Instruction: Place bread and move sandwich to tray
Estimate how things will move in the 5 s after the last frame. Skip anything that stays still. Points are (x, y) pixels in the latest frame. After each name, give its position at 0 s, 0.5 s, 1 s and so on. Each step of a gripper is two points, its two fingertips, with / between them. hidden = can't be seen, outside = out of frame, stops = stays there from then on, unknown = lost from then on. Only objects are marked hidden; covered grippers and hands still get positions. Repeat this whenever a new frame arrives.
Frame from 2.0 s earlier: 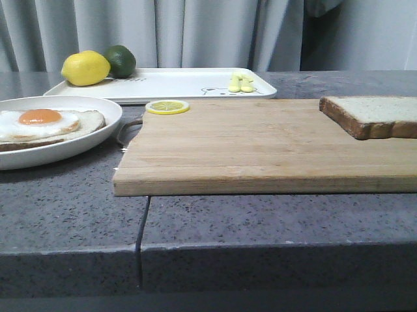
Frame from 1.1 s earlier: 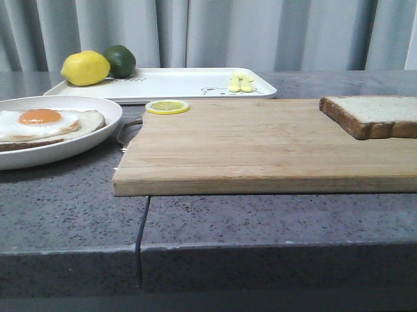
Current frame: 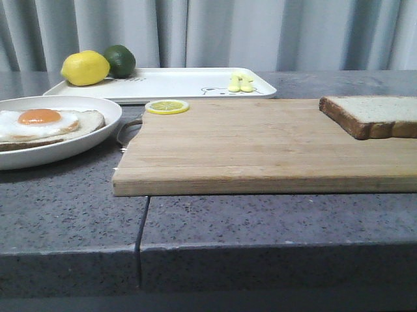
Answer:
plain bread slice: (381, 117) (381, 117) (381, 117) (381, 117) (380, 117) (380, 115) (373, 89) (301, 20) (153, 4) (89, 31) (65, 60)
robot's right gripper: outside outside outside outside outside outside outside outside outside (65, 32)/(75, 43) (68, 63)/(77, 72)

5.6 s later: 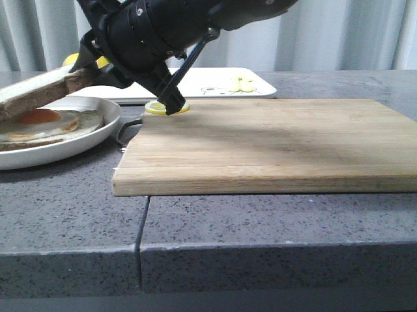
plain bread slice: (36, 94) (38, 99) (39, 103) stops
robot's right gripper: (71, 80)/(80, 89) (73, 87)/(93, 108) (96, 40)/(116, 63) outside outside outside outside stops

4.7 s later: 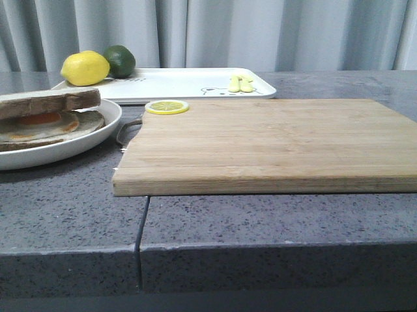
plain bread slice: (39, 103) (39, 103) (39, 103) (39, 103) (40, 102) (40, 101) (43, 37) (74, 12) (111, 4) (146, 25) (155, 42)
round white plate: (35, 133) (35, 133) (35, 133) (35, 133) (36, 131) (36, 129) (42, 68) (78, 32) (119, 13) (152, 41) (160, 59)
fried egg: (36, 124) (36, 124) (36, 124) (36, 124) (38, 123) (40, 122) (44, 60) hidden hidden (160, 40) (160, 53)
bread slice with egg: (42, 131) (42, 131) (42, 131) (42, 131) (42, 130) (43, 129) (47, 67) (80, 29) (119, 9) (156, 39) (163, 58)
robot's left gripper: outside outside outside outside outside outside outside outside (74, 18)/(75, 17) (114, 44)/(115, 44) (121, 66)/(122, 65)

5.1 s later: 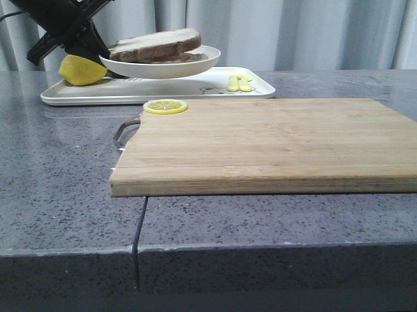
plain bread slice: (155, 45) (154, 58) (155, 61) (156, 65) (157, 67) stops
round white plate: (160, 62) (160, 73) (160, 76) (160, 79) stops
fried egg: (160, 57) (160, 69) (160, 72) (160, 76) (160, 79) stops
bread slice with egg: (164, 61) (163, 73) (163, 76) (162, 79) (162, 81) stops
robot's left gripper: (121, 64)/(122, 63) (122, 77)/(122, 76) (122, 86)/(123, 85) (122, 86)/(122, 85) (117, 87)/(127, 78) (104, 90)/(115, 80) (76, 14)/(88, 2) outside outside outside outside

